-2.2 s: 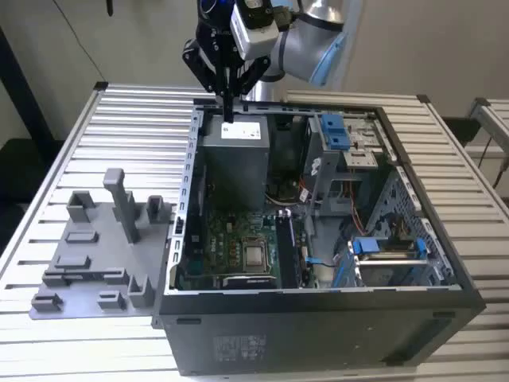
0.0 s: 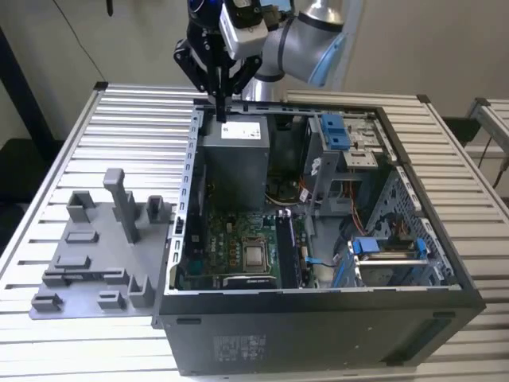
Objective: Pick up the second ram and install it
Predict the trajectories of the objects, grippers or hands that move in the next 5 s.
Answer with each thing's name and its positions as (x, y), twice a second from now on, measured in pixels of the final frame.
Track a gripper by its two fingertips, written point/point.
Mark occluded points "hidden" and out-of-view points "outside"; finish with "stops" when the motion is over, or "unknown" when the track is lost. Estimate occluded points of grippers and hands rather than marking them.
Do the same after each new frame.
black two-finger gripper: (219, 122)/(224, 122) (213, 122)/(219, 122) (208, 122)/(213, 122) (202, 122)/(207, 122) (197, 122)/(202, 122) (190, 121)/(195, 122) (182, 121)/(188, 122) (174, 121)/(179, 122) (167, 121)/(172, 122) (161, 121)/(167, 122) (156, 121)/(161, 122)

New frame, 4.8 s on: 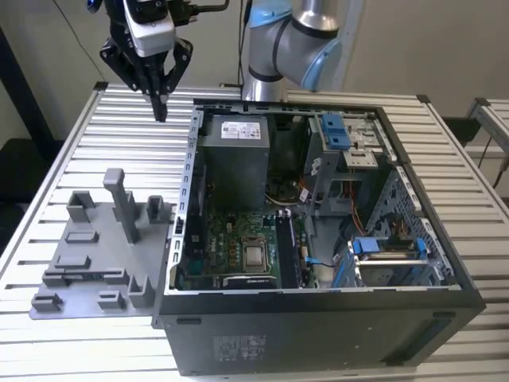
black two-finger gripper: (158, 121)/(163, 122) (153, 120)/(157, 121) (147, 120)/(152, 121) (142, 120)/(146, 121) (135, 120)/(140, 121) (128, 120)/(133, 121) (121, 120)/(127, 121) (114, 120)/(120, 121) (107, 120)/(113, 120) (102, 119)/(107, 120) (93, 119)/(98, 120)

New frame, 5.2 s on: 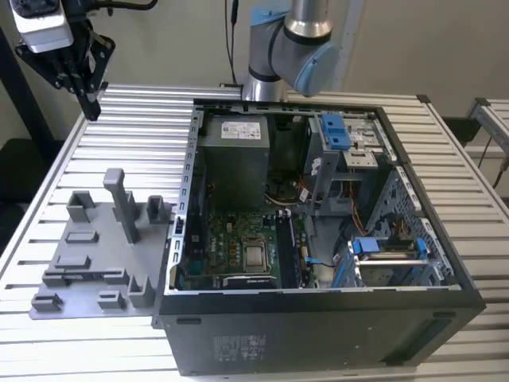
black two-finger gripper: (89, 119)/(95, 120) (78, 119)/(84, 120) (68, 119)/(73, 119) (61, 119)/(66, 119) (56, 119)/(62, 120) (55, 121)/(60, 122) (54, 123)/(59, 123) (53, 124)/(58, 125) (51, 127)/(57, 127) (49, 131)/(54, 131) (46, 135)/(52, 135)

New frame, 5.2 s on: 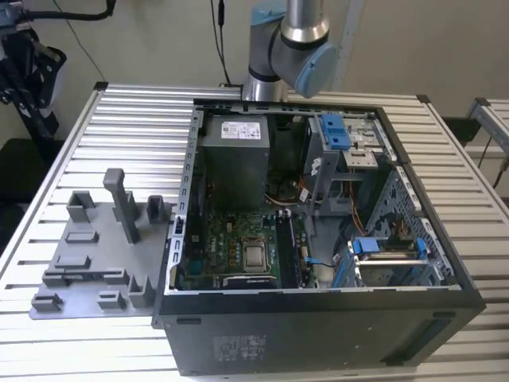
black two-finger gripper: (45, 136)/(51, 137) (42, 141)/(48, 142) (40, 146)/(45, 146) (37, 150)/(42, 151) (32, 157)/(38, 158) (28, 163)/(34, 164) (24, 169)/(30, 170) (21, 174)/(27, 175) (19, 179)/(24, 180) (15, 185)/(21, 185) (11, 191)/(17, 192)

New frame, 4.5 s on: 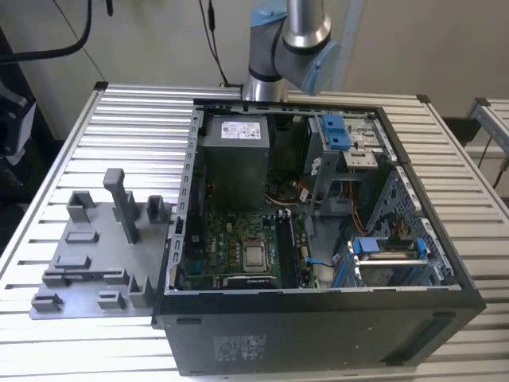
black two-finger gripper: (15, 185)/(21, 185) (11, 191)/(17, 192) (8, 197)/(14, 198) (6, 200)/(12, 201) (8, 200)/(14, 201) (13, 201)/(18, 201) (21, 201)/(27, 202) (30, 201)/(35, 202) (37, 201)/(42, 202) stops

